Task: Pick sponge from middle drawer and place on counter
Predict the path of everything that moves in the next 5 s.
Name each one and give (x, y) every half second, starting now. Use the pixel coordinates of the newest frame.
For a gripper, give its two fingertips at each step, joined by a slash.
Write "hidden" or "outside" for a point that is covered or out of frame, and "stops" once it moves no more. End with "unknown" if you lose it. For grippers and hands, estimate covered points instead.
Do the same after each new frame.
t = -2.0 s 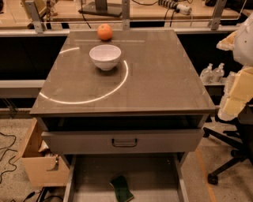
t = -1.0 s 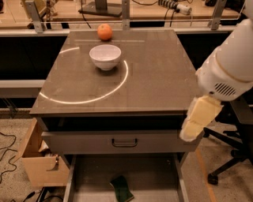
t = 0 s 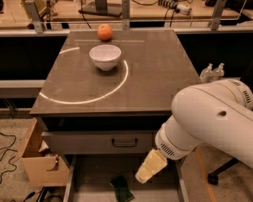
robot gripper with yellow fingers: (140, 180)/(160, 141) (139, 182)/(159, 145) (141, 190)/(160, 159) (143, 196)/(160, 169) (140, 196)/(157, 171) (136, 197)/(153, 173) (132, 198)/(148, 176) (129, 200)/(145, 178) (124, 200)/(140, 178) (118, 200)/(134, 180) (112, 200)/(127, 181)

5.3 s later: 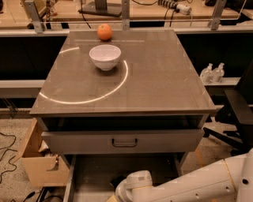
green and yellow sponge: (122, 190) (120, 190) (118, 190) (115, 191) (115, 191) (114, 193) (115, 193) (118, 194) (123, 191) (129, 181) (139, 170)
robot gripper with yellow fingers: (108, 200)/(123, 183) (109, 200)/(123, 181) (109, 199)/(123, 180) (107, 200)/(121, 184) (108, 200)/(121, 185) (108, 200)/(121, 184) (110, 200)/(122, 183) (113, 200)/(125, 184) (117, 200)/(129, 180) (122, 195)/(135, 169) (132, 184)/(144, 159)

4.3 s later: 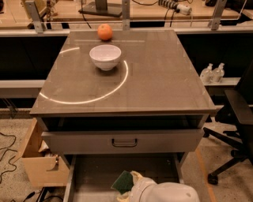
green and yellow sponge: (126, 184) (136, 174) (138, 168) (137, 163) (135, 145) (133, 121) (132, 96) (124, 60) (122, 50) (127, 48) (148, 46)
robot gripper with yellow fingers: (119, 198)/(132, 173) (128, 187)/(141, 162) (130, 181)/(143, 155) (129, 176)/(141, 150) (127, 160)/(137, 131) (126, 138)/(133, 103) (124, 116)/(129, 76) (121, 80)/(117, 38) (119, 70)/(112, 27) (127, 67)/(117, 26) (149, 62)/(139, 27)

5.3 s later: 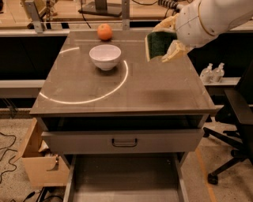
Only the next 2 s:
green and yellow sponge: (162, 45) (167, 55) (164, 66) (162, 68) (161, 70)
robot gripper with yellow fingers: (163, 60)/(154, 29) (166, 68)/(160, 41) (162, 77)/(156, 53) (161, 79)/(154, 55) (160, 81)/(152, 58)

